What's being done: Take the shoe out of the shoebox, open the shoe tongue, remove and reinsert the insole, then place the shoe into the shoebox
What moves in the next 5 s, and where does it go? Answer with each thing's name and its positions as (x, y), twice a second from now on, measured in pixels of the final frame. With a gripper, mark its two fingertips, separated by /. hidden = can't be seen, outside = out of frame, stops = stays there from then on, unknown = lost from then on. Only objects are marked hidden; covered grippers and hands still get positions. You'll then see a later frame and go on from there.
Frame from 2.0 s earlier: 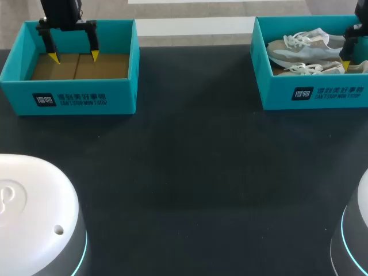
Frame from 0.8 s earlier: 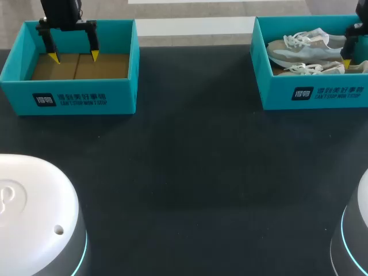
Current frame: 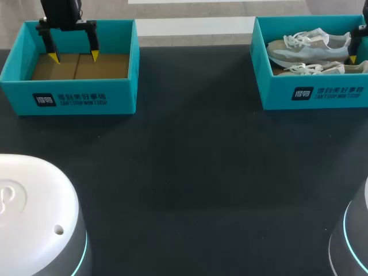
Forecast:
white sneaker: (324, 79) (324, 79) (324, 79) (324, 72) (325, 65) (325, 58) (327, 47) (328, 37) (328, 33) (315, 45) (296, 64)
robot's right gripper: (354, 63)/outside (354, 65)/outside (356, 71)/outside (353, 77)/outside (363, 80)/(367, 79) outside outside outside outside outside (350, 66)/(353, 66)

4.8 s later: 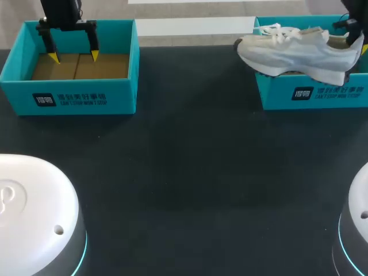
white sneaker: (300, 56) (290, 77) (286, 86) (280, 93) (258, 108) (226, 125) (206, 117) (208, 117) (190, 143) (185, 168) (192, 175)
robot's right gripper: (353, 58)/(356, 57) (344, 79)/(347, 78) (343, 81)/(346, 80) (339, 88)/(342, 87) (315, 104)/(318, 102) (286, 122)/(290, 121) (266, 127)/(269, 127) (266, 129)/(269, 128) (246, 151)/(249, 150) (241, 163)/(244, 162) (248, 167)/(251, 165)

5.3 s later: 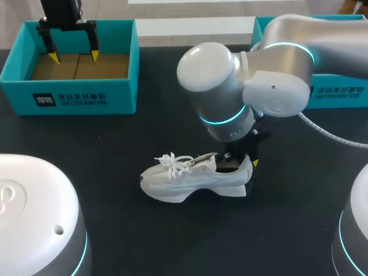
robot's right gripper: (249, 168)/(252, 167) (246, 172)/(254, 168) (229, 170)/(257, 158) (231, 168)/(258, 149) (226, 173)/(248, 150) (241, 175)/(249, 145) (259, 176)/(248, 143) (272, 174)/(261, 142) (287, 171)/(279, 140) (289, 177)/(284, 146) (289, 186)/(285, 156)

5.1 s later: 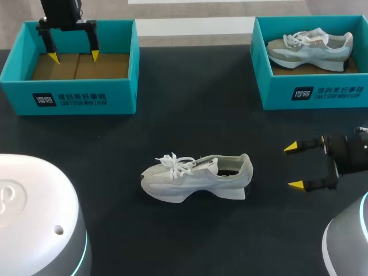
robot's right gripper: (288, 186)/(285, 157) (288, 186)/(284, 157) (288, 186)/(284, 157) (288, 186)/(284, 157) (270, 188)/(271, 161) (255, 192)/(257, 166) (244, 192)/(247, 167) (235, 195)/(237, 169) (227, 196)/(228, 170) stops

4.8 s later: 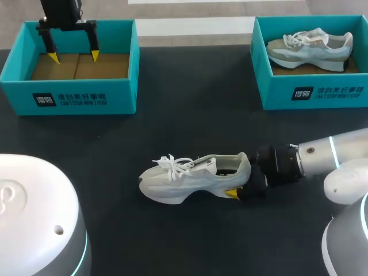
robot's left gripper: (62, 63)/(94, 61) (64, 63)/(96, 60) (89, 81)/(121, 75) (118, 108)/(151, 104) (125, 108)/(158, 105) (150, 140)/(183, 137) (173, 153)/(207, 150) (190, 162)/(222, 161) (186, 168)/(216, 169) (178, 171)/(207, 172) (178, 168)/(195, 169)

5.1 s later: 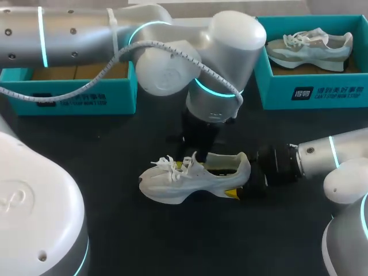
robot's left gripper: (179, 167)/(192, 168) (176, 167)/(177, 167) (155, 175)/(157, 175) (143, 180)/(161, 178) (138, 166)/(171, 168) (153, 144)/(185, 157) (172, 139)/(192, 160) (191, 149)/(192, 154) (190, 151)/(190, 152) (205, 155)/(205, 156) (210, 166)/(210, 167)

